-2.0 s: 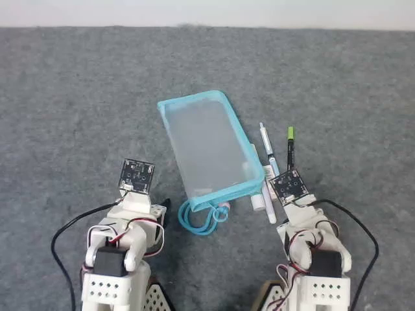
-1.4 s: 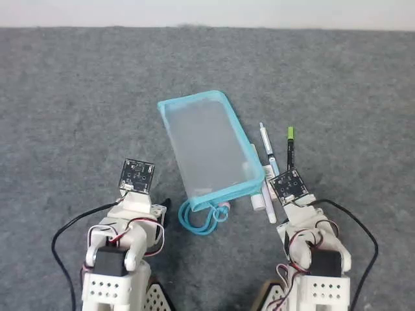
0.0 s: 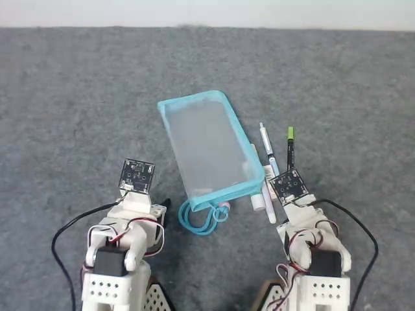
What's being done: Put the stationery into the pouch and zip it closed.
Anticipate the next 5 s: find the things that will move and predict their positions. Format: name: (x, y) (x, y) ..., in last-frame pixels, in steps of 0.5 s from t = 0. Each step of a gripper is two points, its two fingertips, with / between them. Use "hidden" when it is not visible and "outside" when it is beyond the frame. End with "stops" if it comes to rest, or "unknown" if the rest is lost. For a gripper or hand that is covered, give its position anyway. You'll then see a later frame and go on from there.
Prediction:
blue-trimmed mesh zipper pouch: (209, 148) (209, 148) (209, 148) (209, 148) (209, 148) (206, 143) (192, 123) (189, 119) stops
left gripper: (169, 199)/(165, 202) (169, 199)/(165, 202) (169, 199)/(165, 202) (161, 189)/(157, 192) (124, 179)/(122, 183) (117, 179)/(115, 183) stops
right gripper: (283, 211)/(287, 208) (283, 211)/(287, 208) (283, 211)/(287, 208) (273, 207)/(278, 204) (262, 199)/(269, 194) (226, 191)/(236, 183) (214, 170)/(227, 161) (209, 168)/(223, 159) (208, 171)/(222, 163) (213, 170)/(221, 164) (216, 168)/(221, 164)

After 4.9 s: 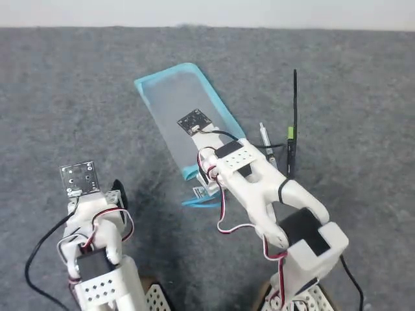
blue-trimmed mesh zipper pouch: (189, 119) (193, 114) (197, 117) (200, 127) (197, 122) (199, 116) (220, 128) (219, 121) (216, 125) (213, 129) (216, 128)
left gripper: (117, 179)/(115, 183) (114, 181)/(111, 184) (128, 173)/(118, 175) (171, 170)/(151, 168) (193, 173)/(168, 172) (174, 154)/(143, 161) (172, 155)/(141, 162) (192, 170)/(161, 170) (194, 173)/(164, 171) (201, 182)/(173, 176) (200, 175)/(169, 173)
right gripper: (215, 170)/(220, 167) (220, 160)/(225, 156) (219, 161)/(224, 157) (212, 173)/(217, 168) (211, 173)/(217, 169) (219, 178)/(225, 173) (239, 179)/(244, 176) (235, 165)/(240, 161) (218, 171)/(224, 167) (216, 174)/(221, 170) (221, 174)/(226, 170)

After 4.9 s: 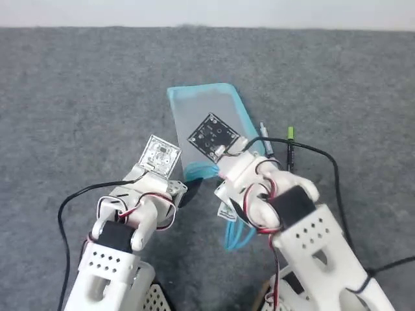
blue-trimmed mesh zipper pouch: (213, 128) (226, 128) (233, 128) (241, 128) (242, 128) (229, 129) (227, 134) (219, 140) (201, 138) (183, 136) (177, 137)
left gripper: (203, 178)/(173, 175) (186, 164)/(154, 167) (184, 163)/(151, 166) (181, 162)/(149, 166) (183, 162)/(148, 166) (192, 165)/(152, 169) (193, 167)/(154, 172) (184, 165)/(154, 171) (164, 163)/(146, 167) (145, 160)/(138, 163) (139, 161)/(134, 162)
right gripper: (220, 172)/(225, 168) (224, 181)/(230, 177) (239, 176)/(244, 172) (254, 171)/(259, 168) (253, 167)/(258, 164) (225, 166)/(230, 162) (222, 173)/(227, 169) (225, 182)/(230, 178) (234, 174)/(239, 170) (243, 167)/(248, 163) (252, 171)/(260, 165)

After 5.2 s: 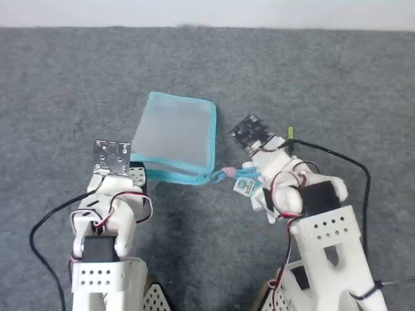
black and green marker: (291, 159) (291, 159) (294, 164) (301, 162) (307, 171) (307, 181) (302, 187) (296, 187) (296, 187) (296, 186) (291, 182)
right gripper: (256, 176)/(266, 168) (284, 165)/(298, 161) (289, 169)/(303, 167) (302, 166)/(316, 164) (311, 165)/(324, 164) (306, 174)/(320, 173) (295, 189)/(310, 186) (292, 183)/(309, 181) (291, 174)/(308, 172) (290, 187)/(302, 184) (288, 183)/(295, 180)

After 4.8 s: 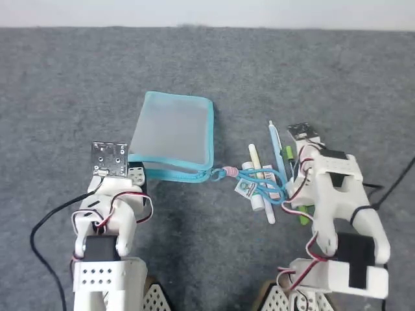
blue-trimmed mesh zipper pouch: (172, 137) (172, 137) (172, 136) (173, 132) (180, 131) (177, 131) (173, 132) (177, 131) (184, 131) (189, 132) (190, 132)
black and green marker: (296, 185) (283, 176) (264, 177) (230, 204) (221, 176) (224, 172) (222, 193) (212, 197) (212, 177) (209, 145) hidden
left gripper: (137, 161)/(132, 162) (137, 161)/(132, 162) (136, 160)/(131, 161) (136, 152)/(132, 157) (147, 153)/(142, 157) (142, 152)/(137, 156) (136, 151)/(131, 155) (142, 152)/(138, 156) (154, 155)/(149, 159) (160, 158)/(156, 161) (160, 158)/(156, 161)
right gripper: (293, 186)/(300, 184) (280, 178)/(287, 175) (261, 179)/(268, 175) (227, 206)/(232, 200) (220, 178)/(225, 173) (222, 175)/(228, 169) (219, 195)/(224, 189) (208, 198)/(213, 192) (207, 177)/(213, 171) (203, 149)/(213, 141) (198, 151)/(208, 141)

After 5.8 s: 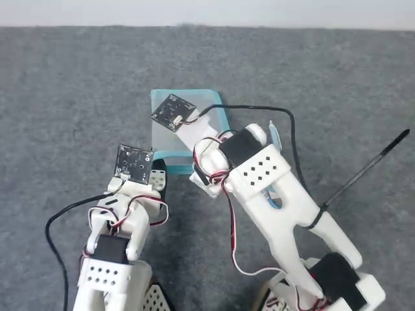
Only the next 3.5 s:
blue-trimmed mesh zipper pouch: (190, 132) (180, 132) (170, 132) (176, 133) stops
light blue pen: (279, 159) (279, 159) (279, 159) (279, 159) (279, 159) (279, 159) (271, 157) (262, 155)
left gripper: (160, 158)/(156, 161) (148, 158)/(143, 161) (134, 158)/(130, 161) (141, 160)/(136, 162) stops
right gripper: (189, 154)/(201, 142) (224, 149)/(238, 140) (274, 153)/(289, 148) (274, 165)/(289, 160) (275, 167)/(288, 163) (276, 168)/(287, 165) (269, 167)/(279, 163) (263, 165)/(270, 161)

